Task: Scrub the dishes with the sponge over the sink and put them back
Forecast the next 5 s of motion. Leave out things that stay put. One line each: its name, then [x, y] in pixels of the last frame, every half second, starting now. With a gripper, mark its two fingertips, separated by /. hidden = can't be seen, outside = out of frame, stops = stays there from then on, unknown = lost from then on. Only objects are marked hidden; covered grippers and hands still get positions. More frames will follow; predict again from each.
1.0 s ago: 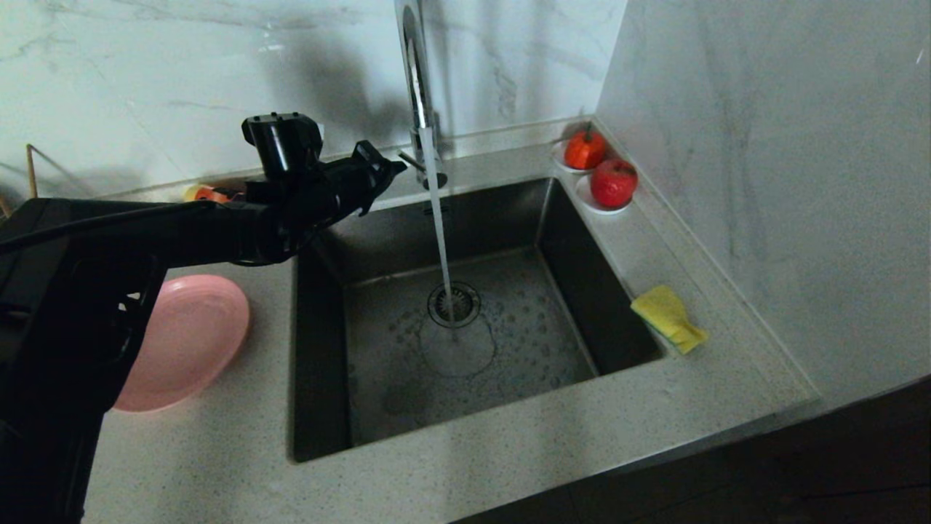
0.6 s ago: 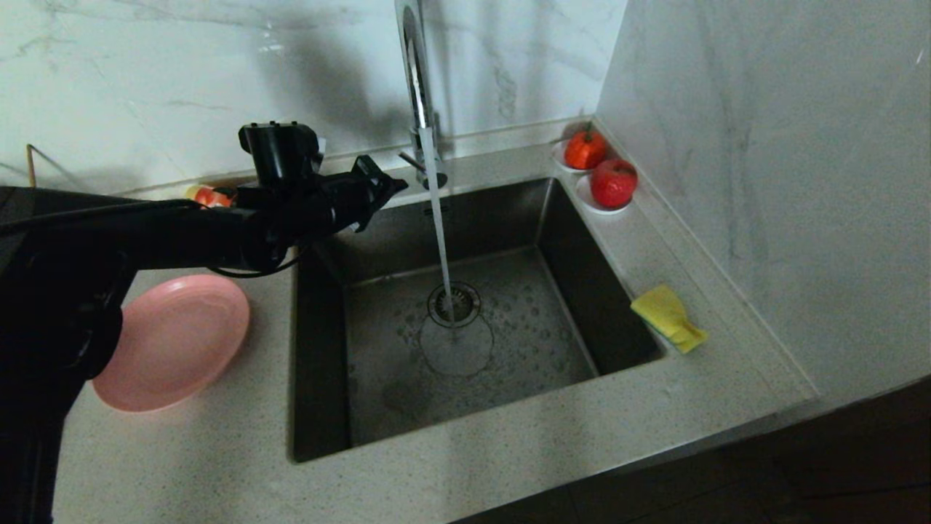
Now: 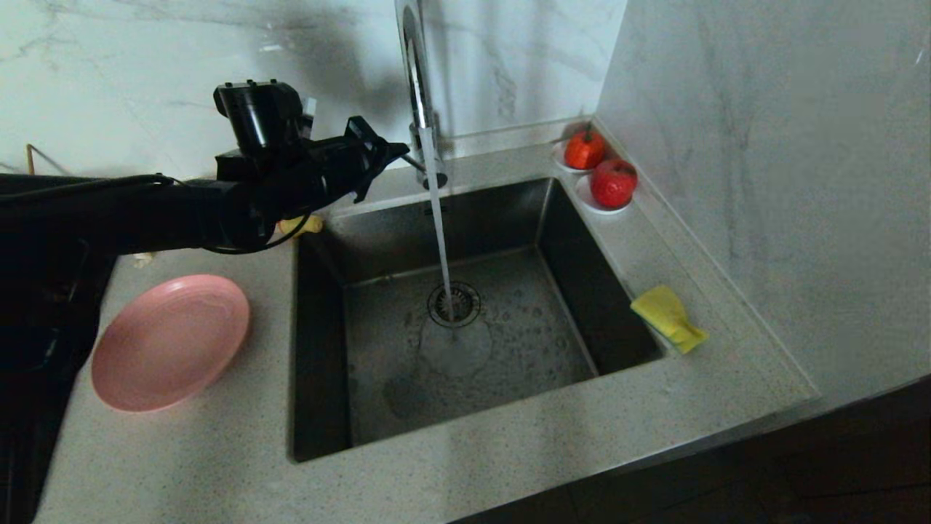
robot's left gripper: [405, 148]/[406, 148] [414, 159]/[414, 158] [417, 158]/[417, 158] [416, 160]/[416, 159] [414, 159]/[415, 159] [411, 156]/[411, 155] [401, 151]/[401, 151] [397, 140]/[397, 139] [377, 99]/[377, 98] [223, 103]/[224, 102] outside

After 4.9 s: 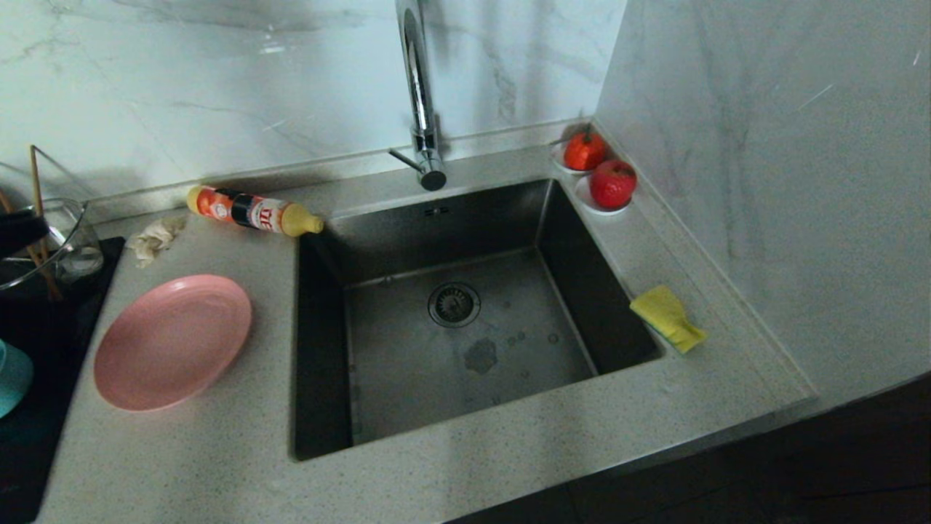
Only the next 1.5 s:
robot's left gripper: [34, 222]/[35, 222] outside outside outside

